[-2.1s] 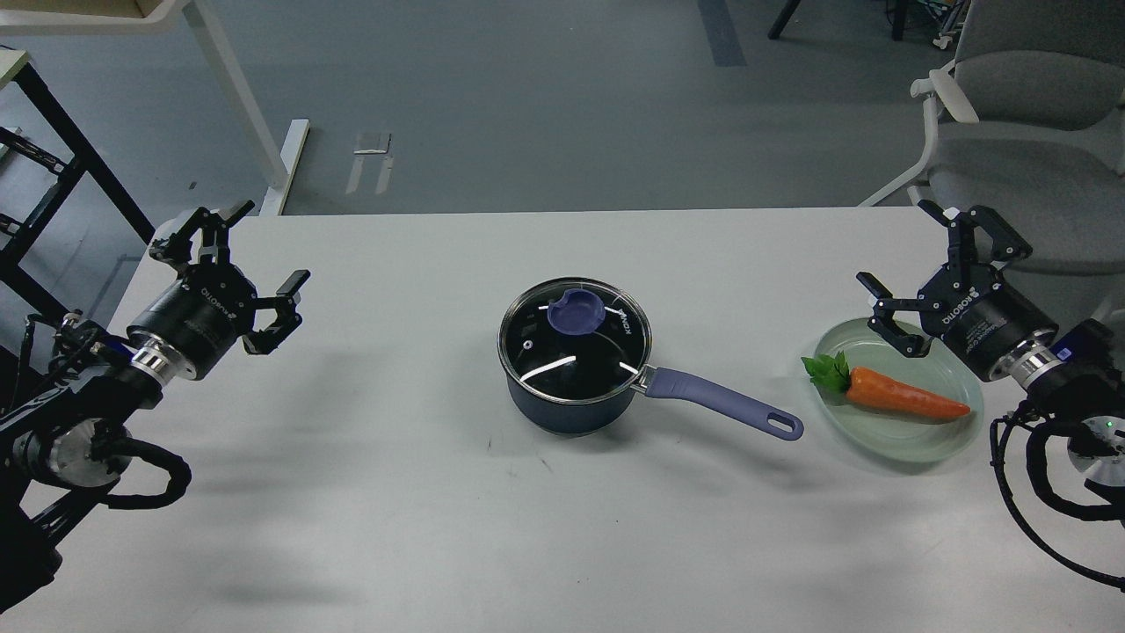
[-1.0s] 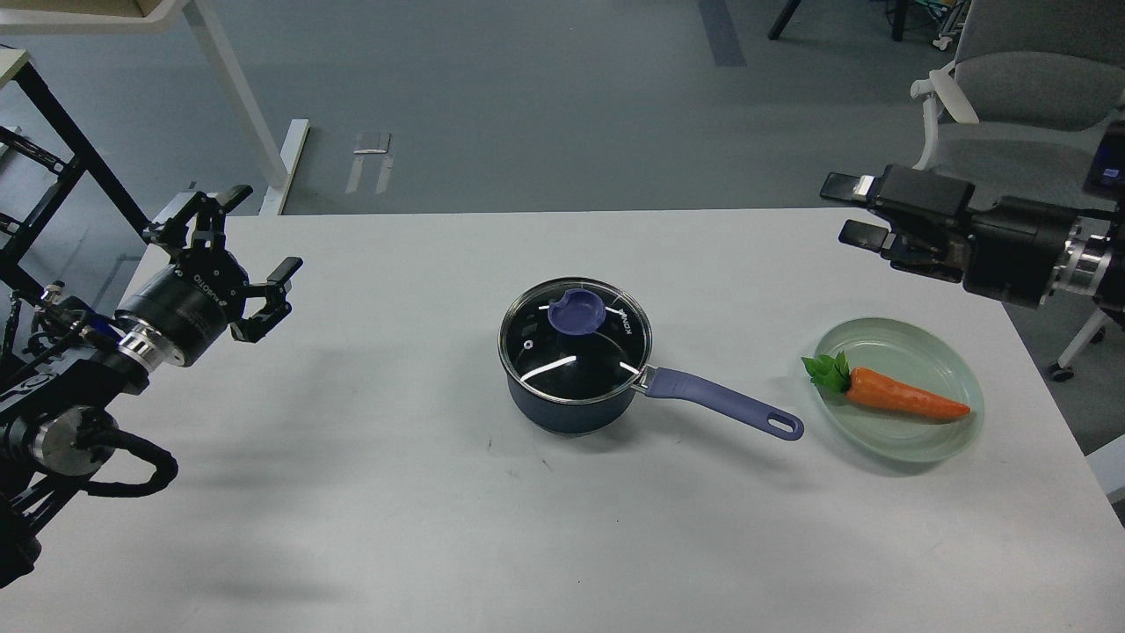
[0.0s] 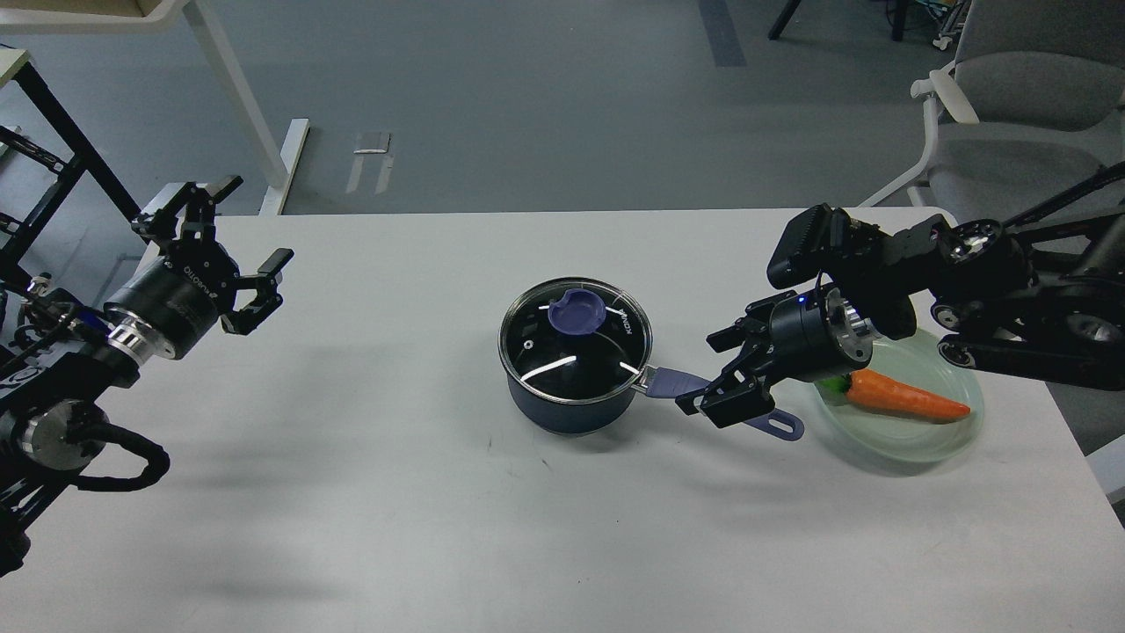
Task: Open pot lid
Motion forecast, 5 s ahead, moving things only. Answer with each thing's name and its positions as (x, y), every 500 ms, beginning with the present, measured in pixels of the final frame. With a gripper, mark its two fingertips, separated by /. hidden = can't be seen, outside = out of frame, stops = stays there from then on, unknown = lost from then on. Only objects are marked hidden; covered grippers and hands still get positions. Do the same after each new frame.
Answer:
glass lid with blue knob: (575, 339) (575, 339) (575, 339) (575, 339) (575, 339) (575, 339) (575, 339) (575, 339) (575, 339) (578, 336) (562, 309)
robot's left gripper: (236, 181)/(284, 248) (237, 178)/(285, 245) (241, 162)/(287, 230) (279, 149)/(313, 218) (359, 153)/(366, 215) (548, 255)/(508, 230) (588, 328)/(557, 263) (584, 337)/(552, 277) (584, 353)/(554, 296) (597, 334)/(585, 311) (588, 311)/(576, 289)
robot's right gripper: (683, 403)/(713, 349) (688, 436)/(716, 387) (694, 432)/(712, 401) (696, 429)/(712, 402) stops

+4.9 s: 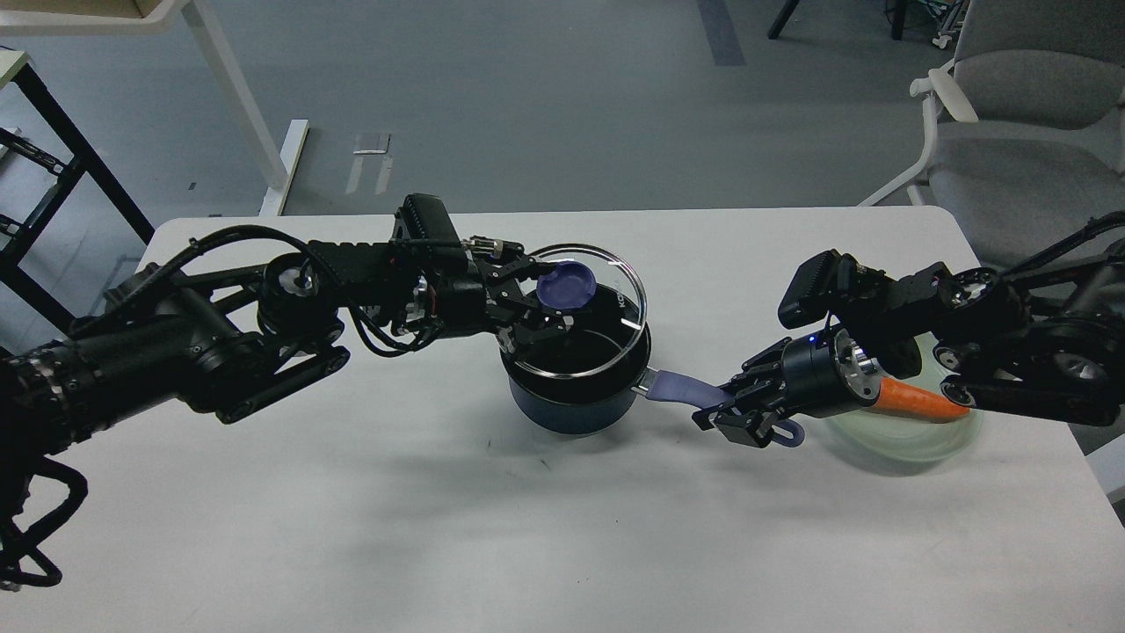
glass lid with blue knob: (573, 311) (466, 287) (343, 355) (290, 408) (278, 426) (274, 435) stops
robot's left gripper: (597, 320)/(585, 298) (473, 284)/(460, 261) (350, 357)/(335, 336) (294, 413)/(275, 391) (288, 439)/(255, 397) (299, 408)/(254, 362) (288, 214)/(261, 252) (243, 115)/(257, 187) (242, 75)/(283, 157) (242, 106)/(295, 181) (265, 185)/(321, 251)
robot's right gripper: (699, 422)/(711, 402) (700, 421)/(712, 401) (700, 422)/(712, 401) (703, 420)/(715, 400) (703, 420)/(716, 400) (703, 422)/(715, 401) (701, 429)/(724, 391) (711, 396)/(747, 353) (777, 161)/(813, 184) (936, 68)/(892, 151) (933, 137)/(874, 211)

